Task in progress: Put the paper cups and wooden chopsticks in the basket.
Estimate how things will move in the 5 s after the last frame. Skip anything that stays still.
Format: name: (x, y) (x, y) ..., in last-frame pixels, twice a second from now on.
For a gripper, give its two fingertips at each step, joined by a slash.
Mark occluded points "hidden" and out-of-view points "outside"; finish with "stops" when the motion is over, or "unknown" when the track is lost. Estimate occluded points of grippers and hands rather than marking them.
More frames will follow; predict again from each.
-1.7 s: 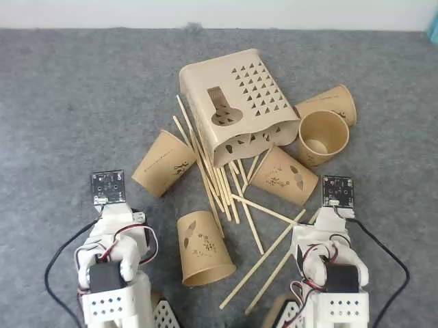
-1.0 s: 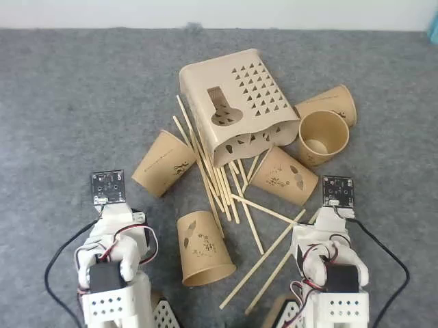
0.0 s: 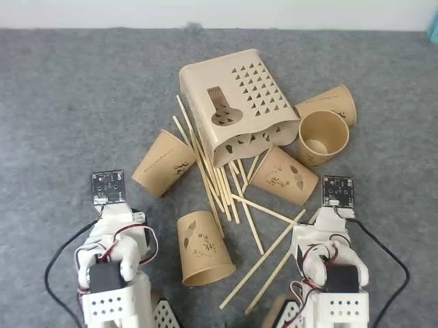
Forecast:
beige plastic basket: (238, 108) (238, 108) (238, 108) (238, 108) (241, 106) (249, 101) (254, 94) (245, 79) (235, 64) (231, 57) (235, 63)
left gripper: (123, 213)/(136, 212) (134, 195)/(151, 194) (145, 177)/(167, 177) (167, 157)/(193, 158) (188, 139)/(214, 140) (197, 125)/(214, 126) (202, 109)/(211, 109) (190, 84)/(199, 84) (178, 60)/(188, 59) (177, 48)/(186, 46) (190, 55)/(199, 53)
right gripper: (316, 229)/(326, 230) (320, 230)/(331, 230) (324, 231)/(335, 230) stops

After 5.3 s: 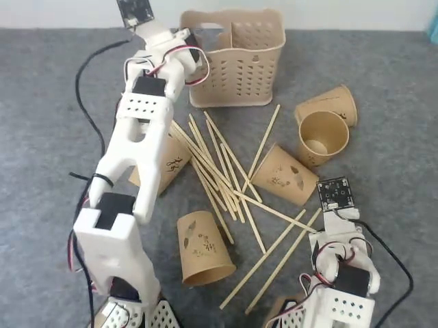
beige plastic basket: (233, 59) (230, 63) (227, 70) (217, 63) (216, 64) (216, 66) (216, 66) (216, 66) (216, 66) (214, 66) (209, 70)
left gripper: (189, 49)/(198, 46) (184, 52)/(194, 52) (175, 58)/(184, 58) (168, 45)/(192, 42) (168, 42)/(198, 36) (172, 41)/(206, 34) (183, 41)/(216, 35) (193, 41)/(225, 35) (140, 22)/(168, 13) (149, 49)/(172, 42) (162, 64)/(173, 62)

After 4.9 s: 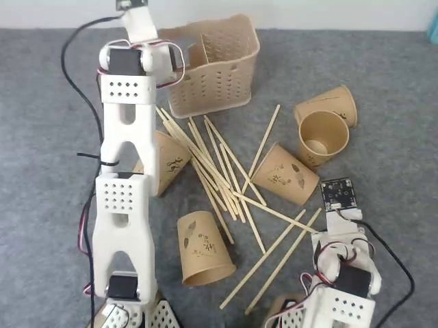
beige plastic basket: (207, 67) (216, 80) (211, 89) (205, 76) (202, 69) stops
left gripper: (162, 61)/(172, 59) (164, 72)/(173, 73) (157, 79)/(166, 80) (154, 62)/(177, 59) (151, 47)/(183, 41) (142, 70)/(173, 61) (123, 138)/(149, 127) (108, 193)/(131, 180) (106, 191)/(128, 178) (99, 186)/(115, 175) (99, 186)/(115, 175)
right gripper: (328, 231)/(339, 230) (328, 231)/(339, 230) (328, 231)/(339, 230) (328, 231)/(339, 230) (328, 231)/(339, 230) (330, 231)/(341, 231) (334, 232)/(345, 232) (340, 227)/(352, 228) (354, 191)/(370, 194) (348, 135)/(368, 139) (330, 138)/(350, 138)

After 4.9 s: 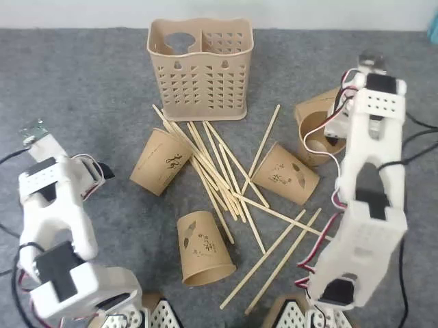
brown paper cup: (323, 138) (304, 108) (264, 51) (224, 36) (238, 42) (234, 34) (268, 46) (313, 88) (336, 156) (334, 164) (337, 164)
right gripper: (332, 144)/(353, 144) (325, 112)/(337, 113) (289, 58)/(299, 57) (248, 45)/(257, 43) (259, 49)/(268, 48) (256, 41)/(265, 40) (292, 53)/(301, 53) (336, 94)/(345, 95) (353, 157)/(362, 160) (357, 143)/(376, 149) (301, 72)/(323, 74)

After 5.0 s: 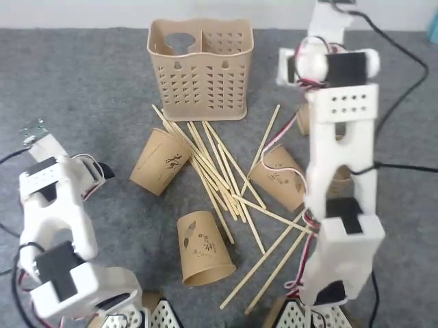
beige plastic basket: (202, 70) (202, 70) (198, 77) (253, 80) (258, 81) (229, 87) (190, 99) (205, 101) (248, 102) (255, 110) (252, 112)
brown paper cup: (161, 161) (161, 161) (157, 162) (158, 163) (158, 163) (154, 162) (143, 166) (136, 172) stops
brown paper cup: (282, 178) (282, 178) (282, 178) (282, 178) (282, 178) (282, 178) (282, 178) (282, 178) (286, 181) (290, 184) (292, 184)
brown paper cup: (327, 111) (327, 111) (327, 111) (340, 114) (349, 118) (354, 120) stops
wooden chopstick: (200, 184) (200, 184) (201, 184) (201, 184) (201, 184) (199, 186) (196, 189) stops
bunch of wooden chopsticks: (213, 169) (213, 169) (211, 169) (211, 169) (211, 169) (210, 170) (206, 173) stops
wooden chopstick: (259, 152) (259, 152) (259, 152) (259, 152) (259, 152) (259, 152) (259, 152) (260, 152) (273, 155) (283, 159) (283, 160)
right gripper: (301, 72)/(323, 74) (252, 56)/(275, 57) (244, 70)/(257, 71) (298, 70)/(308, 73) (303, 67)/(312, 70) (274, 75)/(284, 77) (236, 92)/(246, 92) (252, 97)/(262, 97) (296, 102)/(306, 102) (300, 109)/(310, 108) (313, 116)/(328, 116)

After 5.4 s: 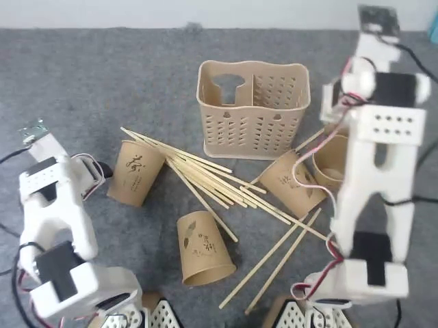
brown paper cup: (338, 165) (338, 165) (339, 165) (321, 128) (303, 90) (286, 72) (278, 86) (278, 92) stops
brown paper cup: (292, 184) (292, 184) (292, 184) (292, 184) (292, 184) (292, 184) (292, 184) (292, 184) (295, 181) (300, 177) (305, 173)
left gripper: (99, 186)/(115, 175) (99, 186)/(115, 175) (99, 186)/(115, 175) (99, 186)/(115, 175) (99, 186)/(115, 175) (99, 186)/(115, 175) (99, 186)/(115, 175) (99, 186)/(115, 175) (98, 186)/(112, 176) (96, 186)/(107, 177) (95, 185)/(103, 179)
right gripper: (337, 122)/(359, 124) (357, 161)/(376, 165) (351, 168)/(366, 171) (340, 134)/(353, 137) (330, 100)/(340, 103) (313, 81)/(323, 83) (304, 85)/(322, 87) (320, 126)/(345, 130) (322, 158)/(347, 161) (309, 167)/(331, 167) (295, 176)/(316, 174)

